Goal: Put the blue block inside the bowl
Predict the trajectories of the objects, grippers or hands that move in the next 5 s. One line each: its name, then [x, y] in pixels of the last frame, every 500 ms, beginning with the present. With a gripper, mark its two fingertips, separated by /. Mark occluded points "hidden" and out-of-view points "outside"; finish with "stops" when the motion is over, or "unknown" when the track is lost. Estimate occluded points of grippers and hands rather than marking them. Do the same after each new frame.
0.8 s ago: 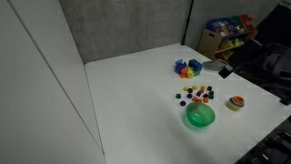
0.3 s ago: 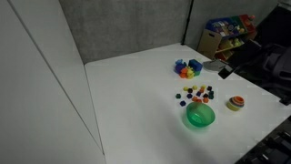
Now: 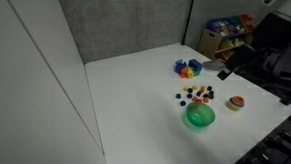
gripper: [235, 74]/[221, 78] [232, 72]/[217, 77] [226, 76]/[210, 79] [213, 79]/[198, 82] [202, 85]/[188, 87] [197, 86]/[183, 89] [196, 87]/[183, 91] [192, 91]/[180, 94] [187, 93]/[175, 94] [184, 94]/[173, 96] [180, 96]/[174, 97]

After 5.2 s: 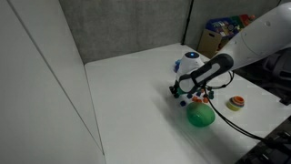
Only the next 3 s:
small dark teal block: [176, 96] [181, 91] [194, 93] [205, 105] [200, 119] stops
gripper: [178, 95]/[175, 95] [182, 90]/[179, 90] [197, 90]/[193, 91] [210, 103]/[205, 105] [212, 106]/[204, 109] [216, 96]/[203, 101] [227, 77]/[213, 83]

